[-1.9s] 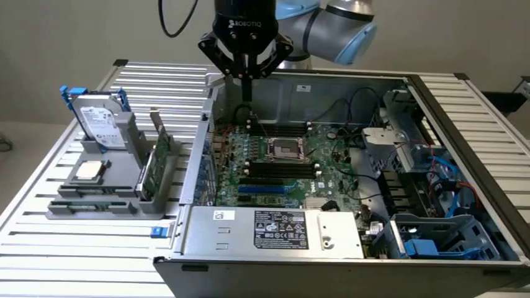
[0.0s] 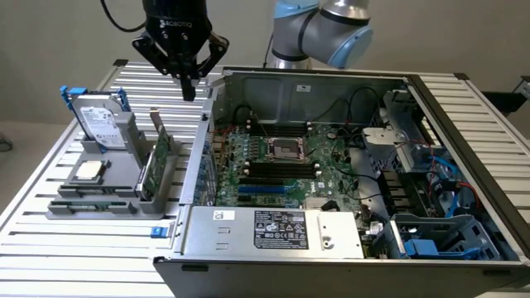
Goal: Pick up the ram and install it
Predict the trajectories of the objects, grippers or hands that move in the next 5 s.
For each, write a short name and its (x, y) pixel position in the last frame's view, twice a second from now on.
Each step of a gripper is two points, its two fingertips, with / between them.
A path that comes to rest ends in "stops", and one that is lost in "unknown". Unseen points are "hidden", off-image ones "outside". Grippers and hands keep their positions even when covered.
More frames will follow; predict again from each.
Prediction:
gripper: (189, 97)/(189, 97) (177, 97)/(176, 97) (167, 96)/(166, 96) (154, 96)/(154, 96) (140, 95)/(139, 95) (126, 96)/(126, 96) (114, 97)/(114, 97) (102, 97)/(102, 97) (91, 98)/(91, 98) (81, 100)/(80, 100) (73, 103)/(73, 103)

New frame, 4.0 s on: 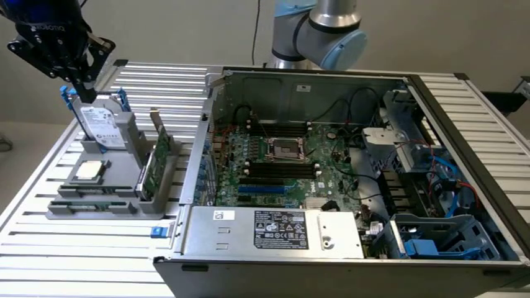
gripper: (91, 98)/(91, 98) (81, 100)/(80, 100) (73, 103)/(73, 103) stops

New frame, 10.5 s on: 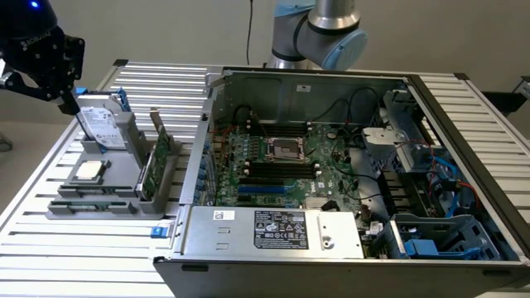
gripper: (71, 111)/(71, 111) (72, 111)/(71, 111) (72, 112)/(71, 112) (72, 112)/(72, 112) (72, 112)/(72, 113) (72, 110)/(68, 116) (71, 111)/(65, 122) (69, 121)/(63, 133) (65, 135)/(58, 148) (61, 149)/(55, 163) (62, 157)/(55, 171)

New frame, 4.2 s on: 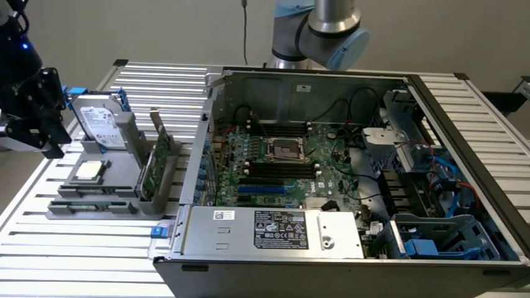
gripper: (63, 141)/(57, 154) (61, 153)/(54, 167) (63, 159)/(56, 173) (66, 163)/(60, 177) (68, 166)/(63, 181) (71, 170)/(66, 184) (74, 174)/(69, 188) (77, 176)/(72, 190) (80, 177)/(76, 191) (83, 179)/(79, 192) (86, 181)/(82, 194)

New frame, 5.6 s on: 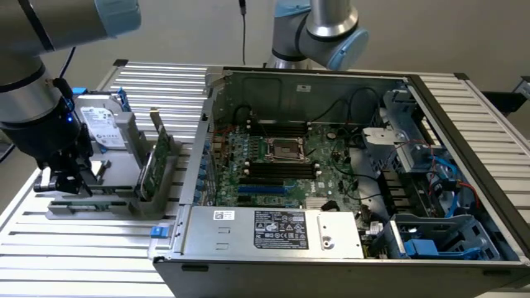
gripper: (89, 183)/(85, 195) (91, 185)/(87, 198) (93, 188)/(88, 201) (94, 191)/(90, 204) (95, 195)/(91, 208) (96, 199)/(92, 211) stops

